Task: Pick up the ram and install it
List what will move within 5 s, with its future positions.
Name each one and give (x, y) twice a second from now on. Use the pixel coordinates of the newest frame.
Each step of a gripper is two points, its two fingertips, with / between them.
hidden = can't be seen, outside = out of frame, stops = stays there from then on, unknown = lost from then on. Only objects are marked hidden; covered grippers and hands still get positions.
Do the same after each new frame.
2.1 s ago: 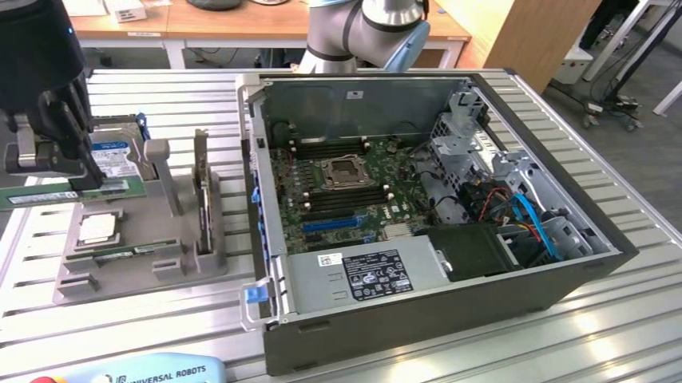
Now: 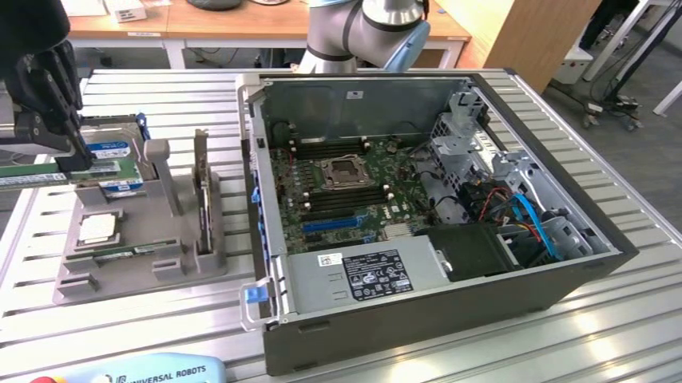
green RAM stick: (60, 172) (69, 172) (79, 171) (88, 170) (97, 169) (110, 169) (125, 168) (139, 167) (154, 166) (169, 165) (186, 164)
gripper: (79, 164)/(79, 166) (81, 164)/(81, 165) (94, 163)/(93, 165) (111, 162)/(111, 163) (126, 161)/(125, 162) (141, 160)/(141, 161) (155, 159)/(155, 160) (169, 158)/(169, 159) (183, 157)/(183, 158) (198, 156)/(198, 157) (213, 155)/(213, 156)

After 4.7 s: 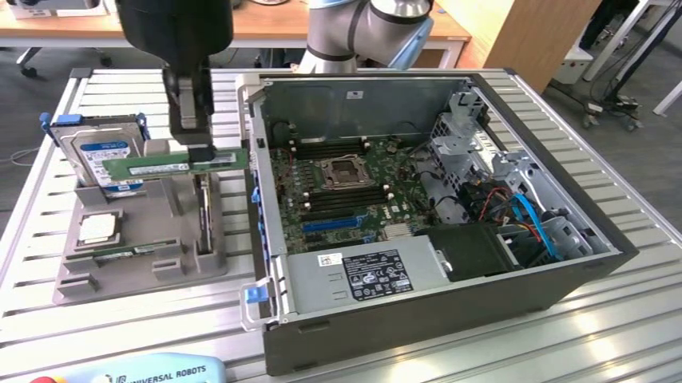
green RAM stick: (176, 165) (193, 163) (209, 162) (226, 161) (240, 160) (253, 158) (267, 157) (281, 156) (293, 155) (306, 154) (318, 153)
gripper: (204, 156)/(204, 157) (220, 154)/(220, 156) (235, 153)/(235, 155) (251, 152)/(251, 154) (265, 151)/(265, 152) (278, 150)/(278, 152) (291, 149)/(291, 151) (304, 149)/(304, 150) (317, 148)/(318, 149) (330, 147)/(330, 148) (342, 146)/(343, 147)

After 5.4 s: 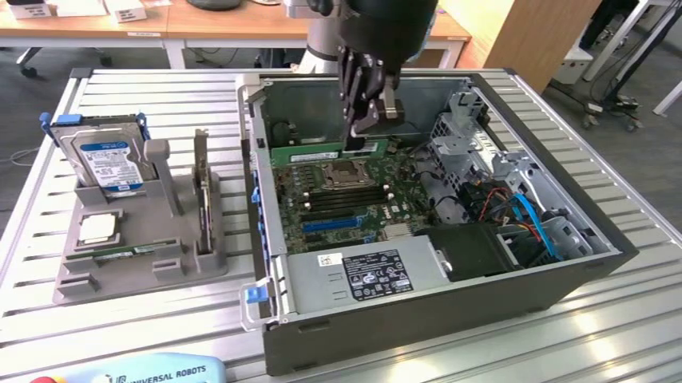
green RAM stick: (328, 152) (342, 151) (356, 150) (367, 149) (373, 149) (377, 148) (381, 148) (380, 144) (377, 137) (374, 131) (371, 128)
gripper: (352, 145)/(352, 146) (363, 144)/(364, 145) (375, 143)/(375, 145) (385, 143)/(386, 144) (396, 142)/(396, 143) (403, 141)/(403, 142) (403, 141)/(403, 142) (399, 136)/(400, 137) (396, 130)/(397, 131) (392, 124)/(393, 124) (389, 118)/(390, 119)

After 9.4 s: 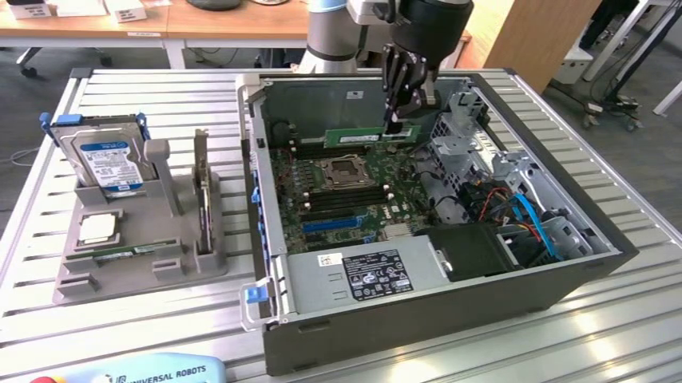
green RAM stick: (372, 136) (371, 137) (369, 139) (368, 140) (367, 141) (366, 146) (365, 151) (364, 154) (363, 156) stops
gripper: (389, 130)/(390, 131) (387, 128)/(388, 129) (386, 127)/(387, 128) (385, 132)/(385, 132) (384, 135)/(384, 136) (382, 139)/(383, 140) (380, 148)/(380, 149) (380, 149)/(380, 149) (379, 149)/(380, 150) (378, 150)/(379, 151) (377, 154)/(377, 155)

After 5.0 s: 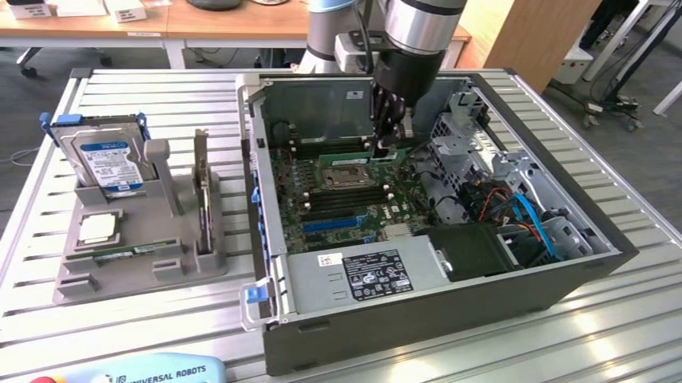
green RAM stick: (361, 160) (360, 163) (360, 167) (359, 170) (358, 174) (358, 176) (357, 178) (356, 180) (356, 182) stops
gripper: (377, 154)/(377, 155) (375, 159)/(376, 159) (374, 162)/(375, 163) (373, 166)/(374, 167) (372, 169)/(373, 169) (372, 172)/(372, 172) (371, 174)/(371, 174) (371, 175)/(371, 176) (370, 177)/(370, 178) stops

